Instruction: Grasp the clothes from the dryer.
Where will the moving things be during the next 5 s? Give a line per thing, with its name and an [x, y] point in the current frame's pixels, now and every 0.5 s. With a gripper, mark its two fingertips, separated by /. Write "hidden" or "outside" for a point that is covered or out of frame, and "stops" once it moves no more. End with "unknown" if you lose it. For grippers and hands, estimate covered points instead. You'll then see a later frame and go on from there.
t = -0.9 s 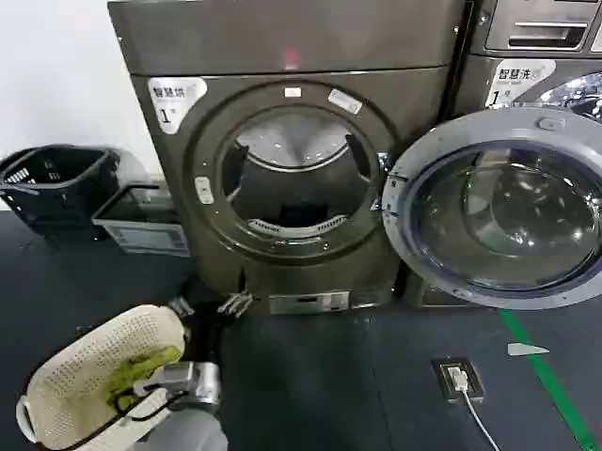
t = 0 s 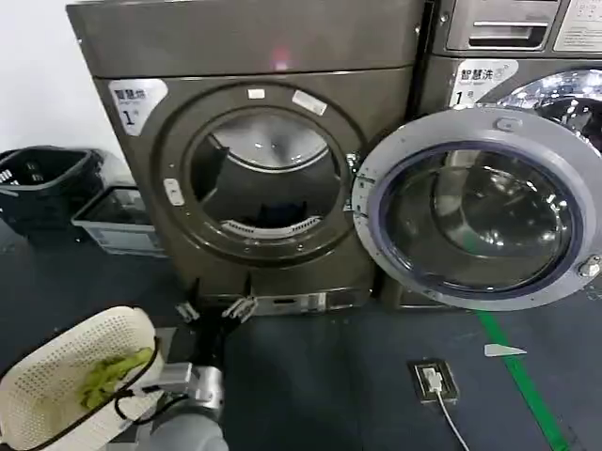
dark blue garment: [281, 216] [267, 217] [257, 217] [254, 222] [252, 233] [251, 246] [251, 260] [247, 268] stops
robot gripper: [198, 278]/[248, 272] [200, 277]/[251, 271] [201, 275]/[252, 269] [198, 272]/[250, 267] [196, 270]/[248, 264] [196, 269]/[249, 264] [196, 269]/[249, 264] [197, 257]/[248, 255] [222, 224]/[263, 229] [243, 227]/[270, 239] [246, 245]/[252, 265]

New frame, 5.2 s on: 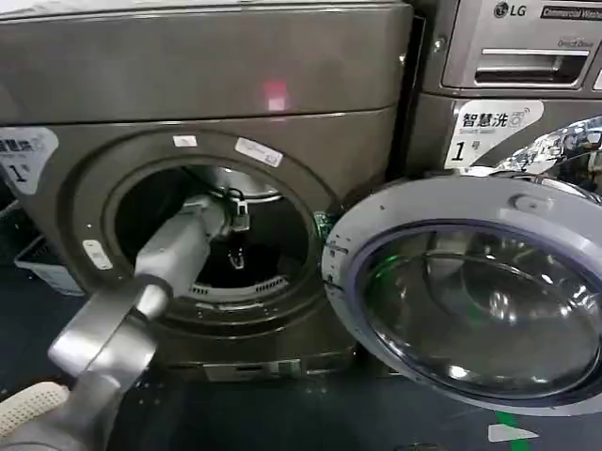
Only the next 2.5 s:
dark blue garment: [248, 266] [248, 266] [247, 264] [244, 255] [240, 245] [236, 236]
robot gripper: [243, 250]/[240, 273] [240, 257]/[237, 273] [239, 260]/[239, 265] [232, 240]/[234, 243] [225, 220]/[230, 222] [218, 200]/[225, 200]

